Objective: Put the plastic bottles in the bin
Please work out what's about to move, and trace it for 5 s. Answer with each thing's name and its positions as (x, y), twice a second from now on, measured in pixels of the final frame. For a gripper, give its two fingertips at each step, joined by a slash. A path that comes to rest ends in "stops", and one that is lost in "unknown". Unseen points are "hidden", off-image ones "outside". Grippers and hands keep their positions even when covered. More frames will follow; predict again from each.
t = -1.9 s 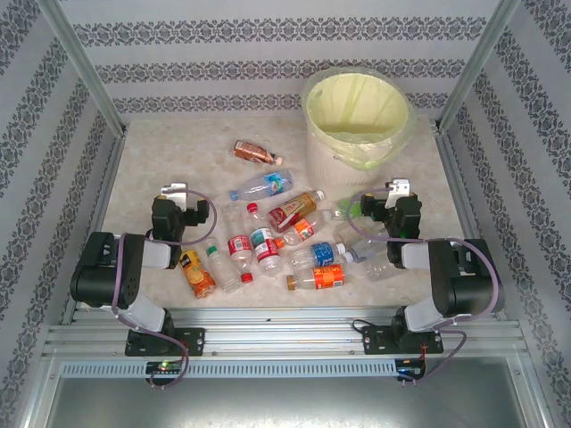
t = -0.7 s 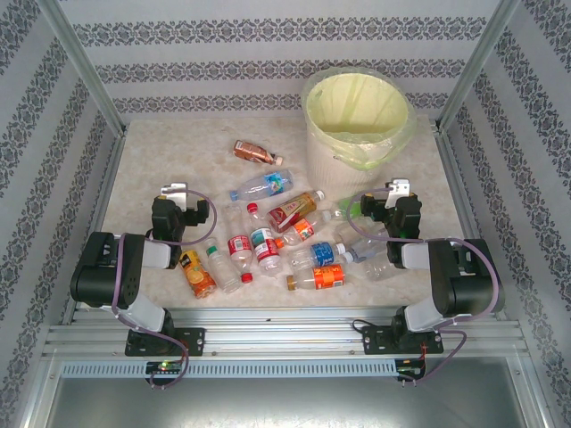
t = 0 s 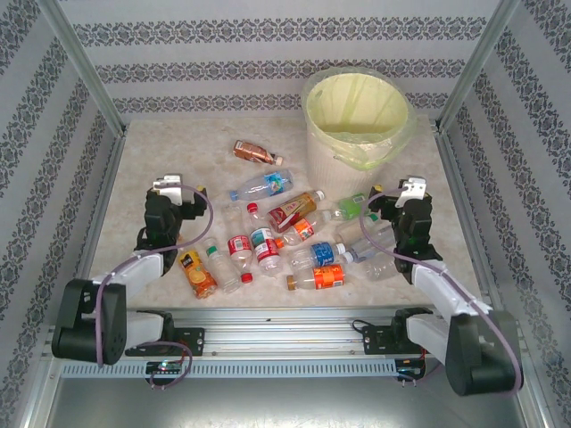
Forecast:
clear unlabeled bottle: (391, 265) (391, 265) (391, 265) (391, 266) (397, 240) (406, 197) (416, 153) (394, 101) (362, 93) (350, 119) hidden
robot's left gripper: (165, 187)/(198, 187) (222, 174)/(252, 180) (284, 186)/(304, 209) (291, 216)/(305, 244) (291, 216)/(305, 245) (285, 212)/(301, 241) (276, 194)/(296, 221) (267, 187)/(290, 212) stops
robot's right gripper: (379, 186)/(412, 191) (403, 198)/(432, 218) (395, 241)/(414, 261) (388, 254)/(405, 275) (386, 253)/(399, 273) (403, 240)/(415, 255) (422, 168)/(440, 180) (386, 90)/(408, 95) (345, 94)/(363, 95) (338, 118)/(354, 119) (338, 132)/(359, 133)

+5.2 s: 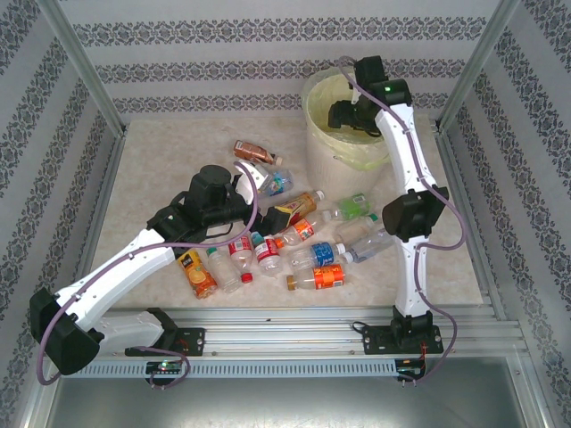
bluish clear bottle with white cap: (374, 243) (374, 243) (374, 243) (374, 243) (374, 243) (376, 243) (388, 243) (419, 203) (415, 134) (383, 78) (358, 80)
robot's left gripper: (267, 188)/(290, 211) (267, 187)/(290, 211) (270, 191)/(290, 217) (283, 206)/(300, 235) (289, 217)/(306, 246) (289, 217)/(306, 247) (289, 217)/(306, 246) (283, 209)/(302, 239) (266, 190)/(288, 217) (258, 184)/(282, 210) (259, 185)/(282, 210)
robot's right gripper: (337, 123)/(362, 126) (344, 106)/(372, 110) (358, 114)/(390, 118) (386, 199)/(411, 212) (372, 237)/(390, 252) (364, 237)/(380, 252) (377, 237)/(388, 248) (408, 204)/(421, 214) (406, 136)/(424, 141) (371, 76)/(389, 78) (352, 84)/(368, 85)

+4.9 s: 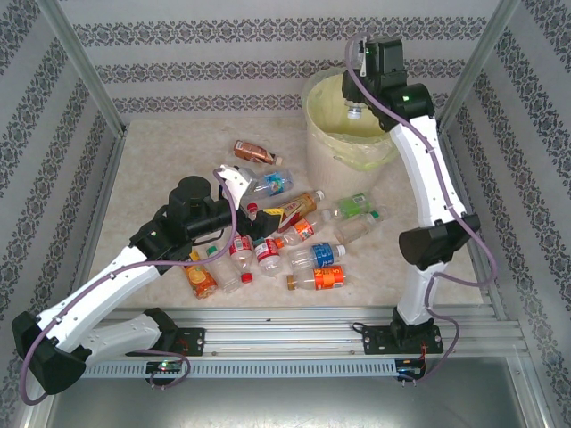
bluish clear bottle with white cap: (359, 75) (356, 99) (355, 125) hidden hidden hidden hidden hidden hidden hidden hidden
robot's left gripper: (258, 184)/(282, 210) (259, 185)/(283, 210) (259, 185)/(283, 210) (260, 185)/(283, 211) (260, 186)/(284, 211) (262, 187)/(284, 214) (272, 194)/(290, 221) (279, 203)/(295, 230) (282, 207)/(298, 235) (285, 216)/(300, 245) (285, 216)/(300, 246)
robot's right gripper: (353, 80)/(368, 80) (349, 105)/(364, 105) (342, 130)/(356, 131) (335, 136)/(359, 138) (340, 119)/(368, 121) (346, 117)/(379, 116) (349, 174)/(383, 174) (356, 223)/(386, 232) (360, 214)/(379, 234) (356, 214)/(368, 234) (350, 212)/(361, 231)

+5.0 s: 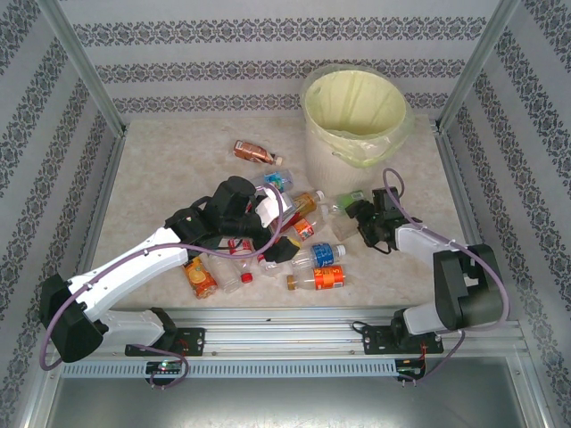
clear bottle with green cap: (356, 221) (356, 218) (361, 222) (390, 199) (418, 147) (383, 99) (361, 85) (354, 100) hidden hidden hidden
robot's left gripper: (285, 216)/(300, 246) (285, 215)/(300, 245) (285, 215)/(300, 245) (281, 209)/(298, 240) (264, 197)/(287, 226) (257, 190)/(282, 219) (253, 188)/(280, 215) (245, 185)/(274, 211) (244, 184)/(272, 209) (254, 190)/(279, 219) (270, 198)/(289, 231)
robot's right gripper: (350, 213)/(361, 232) (349, 209)/(360, 229) (357, 213)/(367, 229) (380, 210)/(395, 223) (398, 158)/(420, 166) (373, 103)/(398, 104) (349, 92)/(369, 91) (341, 112)/(362, 111) (336, 109)/(365, 109) (352, 104)/(384, 106) (358, 158)/(388, 164)

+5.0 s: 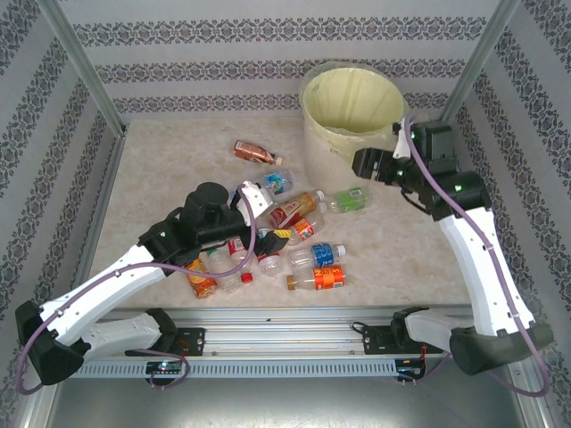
orange-label bottle with gold cap: (319, 278) (319, 278) (319, 278) (319, 278) (319, 278) (320, 278) (323, 278) (356, 258) (391, 211) (389, 148) (370, 93)
robot's left gripper: (270, 198)/(289, 231) (270, 215)/(283, 250) (273, 220)/(284, 255) (273, 221)/(284, 256) (274, 223)/(285, 257) (275, 224)/(286, 258) (275, 224)/(287, 258) (277, 223)/(290, 256) (274, 217)/(290, 248) (255, 196)/(277, 224) (237, 185)/(266, 208)
robot's right gripper: (358, 159)/(387, 165) (346, 225)/(374, 235) (337, 258)/(361, 277) (328, 263)/(347, 286) (325, 266)/(339, 287) (325, 265)/(337, 285) (327, 262)/(336, 278) (364, 242)/(373, 257) (391, 197)/(408, 208) (389, 136)/(413, 141) (366, 81)/(390, 80)

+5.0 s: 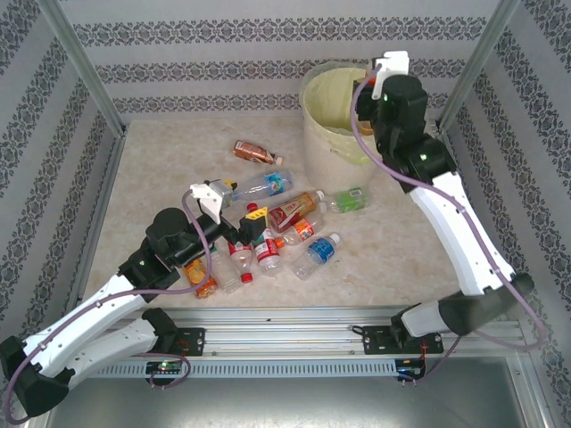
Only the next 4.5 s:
orange-label bottle with gold cap: (370, 93) (353, 91) (346, 116) hidden hidden hidden hidden hidden hidden hidden
robot's left gripper: (238, 185)/(266, 208) (228, 182)/(260, 202) (226, 183)/(258, 203) (228, 184)/(260, 205) (236, 188)/(264, 214) (255, 198)/(275, 232) (264, 212)/(281, 243) (267, 218)/(283, 247) (269, 220)/(284, 249) (272, 220)/(287, 249)
robot's right gripper: (366, 81)/(391, 81) (345, 87)/(366, 85) (333, 106)/(353, 105) (328, 107)/(354, 107) (345, 95)/(373, 98) (353, 151)/(376, 161) (332, 206)/(352, 218) (322, 232)/(342, 247) (308, 241)/(327, 255) (308, 244)/(324, 257)

